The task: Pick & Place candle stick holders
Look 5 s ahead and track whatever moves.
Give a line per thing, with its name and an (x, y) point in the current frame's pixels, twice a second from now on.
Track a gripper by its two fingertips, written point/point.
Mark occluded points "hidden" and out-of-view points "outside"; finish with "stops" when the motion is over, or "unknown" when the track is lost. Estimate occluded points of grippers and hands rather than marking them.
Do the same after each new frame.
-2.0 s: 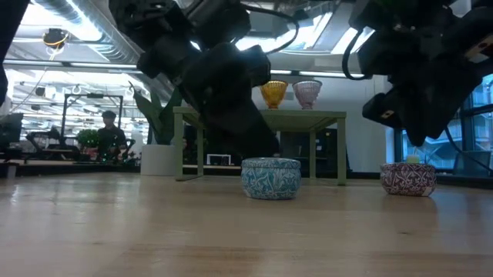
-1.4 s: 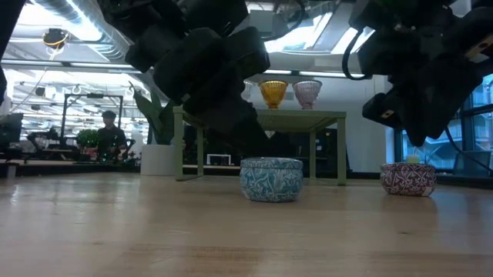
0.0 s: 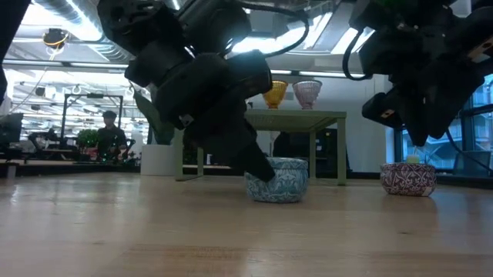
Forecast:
blue patterned tin: (277, 180) (277, 180) (277, 180) (280, 179) (280, 130) (268, 91) (255, 92) (253, 95) (243, 85) (241, 89) (243, 98)
robot's left gripper: (272, 186)/(267, 181) (285, 174)/(280, 168) (285, 194)/(280, 194) (285, 193)/(282, 192) (299, 149)/(302, 139) (266, 91)/(280, 83) (250, 102)/(267, 98) (249, 103)/(265, 101) (245, 86)/(259, 82) (236, 99)/(253, 95) (237, 109)/(254, 107)

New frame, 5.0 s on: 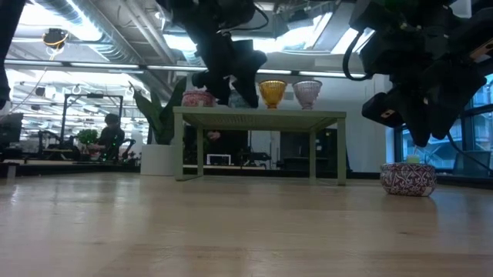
robot's left gripper: (237, 109)/(254, 107) (247, 106)/(264, 101) (243, 109)/(258, 106) (244, 109)/(259, 105) (245, 108)/(259, 105) (245, 107)/(258, 106) (243, 104)/(257, 105) (242, 78)/(256, 82) (216, 44)/(223, 56) (206, 66)/(206, 80) (203, 78)/(202, 90)

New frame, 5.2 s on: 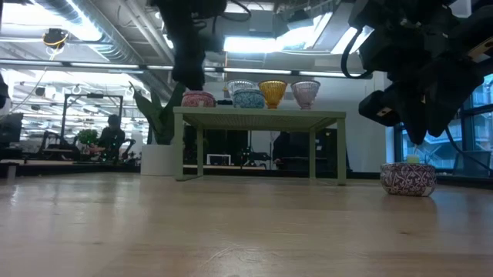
red patterned tin: (198, 99) (198, 99) (198, 99) (203, 99) (212, 98) (217, 97) stops
pink ribbed glass candle holder: (197, 97) (197, 96) (196, 96) (196, 97) (196, 98) (196, 99) (195, 98) (195, 94) (197, 82) (198, 72) (199, 78)
robot's left gripper: (203, 84)/(202, 97) (208, 85)/(207, 98) (207, 91)/(207, 100) (208, 92)/(207, 101) (207, 104)/(206, 112) (206, 107)/(205, 113) (206, 107)/(205, 111) (204, 103)/(204, 105) (204, 87)/(204, 88) (200, 68)/(201, 68) (189, 73)/(191, 72)

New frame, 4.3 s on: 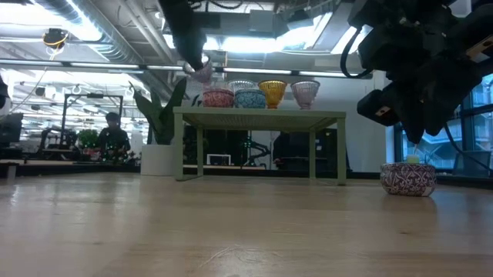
pink ribbed glass candle holder: (198, 70) (199, 76) (199, 82) (200, 85) (201, 89) (203, 91) (202, 90) (207, 90) (214, 92) stops
robot's left gripper: (202, 76)/(202, 77) (187, 73)/(188, 73) (195, 84)/(197, 83) (196, 93)/(198, 92) (195, 99)/(198, 97) (197, 100)/(202, 97) (197, 101)/(203, 97) (202, 92)/(209, 88) (200, 91)/(207, 87) (207, 76)/(214, 72) (215, 45)/(218, 41)
robot's right gripper: (428, 135)/(415, 141) (428, 135)/(414, 140) (422, 132)/(408, 137) (422, 132)/(409, 138) (424, 133)/(410, 138) (424, 133)/(410, 138) (424, 133)/(410, 138) (424, 133)/(410, 138) (424, 133)/(410, 138) (424, 133)/(410, 138) (415, 136)/(402, 141)

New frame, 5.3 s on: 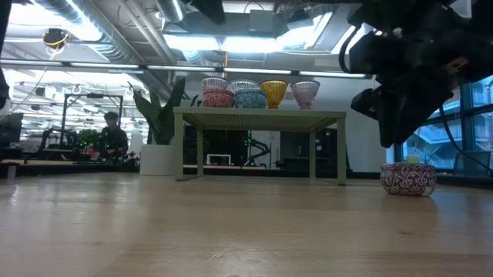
purple patterned tin: (408, 179) (408, 179) (408, 179) (408, 179) (408, 179) (407, 179) (403, 173) (375, 143) (326, 94) (299, 70) (288, 91)
robot's left gripper: (219, 26)/(223, 24) (208, 39)/(211, 37) (208, 55)/(210, 53) (208, 56)/(210, 53) (208, 56)/(210, 53) (208, 56)/(210, 53) (208, 56)/(210, 53) (204, 61)/(206, 58) stops
robot's right gripper: (395, 143)/(386, 146) (391, 121)/(384, 123) (411, 145)/(406, 149) (388, 130)/(381, 135) (406, 146)/(388, 152) (416, 173)/(392, 175) (416, 179)/(396, 180) (392, 146)/(373, 159) (327, 92)/(326, 98) (290, 69)/(299, 77) (280, 86)/(292, 90)

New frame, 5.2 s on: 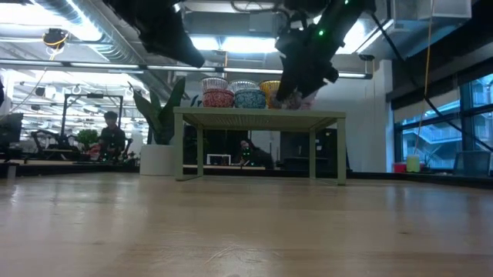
robot's left gripper: (201, 65)/(203, 63) (199, 67)/(201, 65) (199, 67)/(201, 65) (199, 67)/(201, 65) (200, 67)/(201, 65) (200, 67)/(201, 65) (200, 67)/(201, 65) (200, 67)/(201, 65) (200, 66)/(201, 64) (200, 66)/(200, 62) (210, 54)/(210, 49)
robot's right gripper: (280, 99)/(292, 102) (276, 100)/(289, 106) (276, 101)/(289, 105) (274, 96)/(286, 99) (284, 68)/(293, 73) (357, 72)/(354, 83) (486, 105)/(451, 135) outside outside outside outside

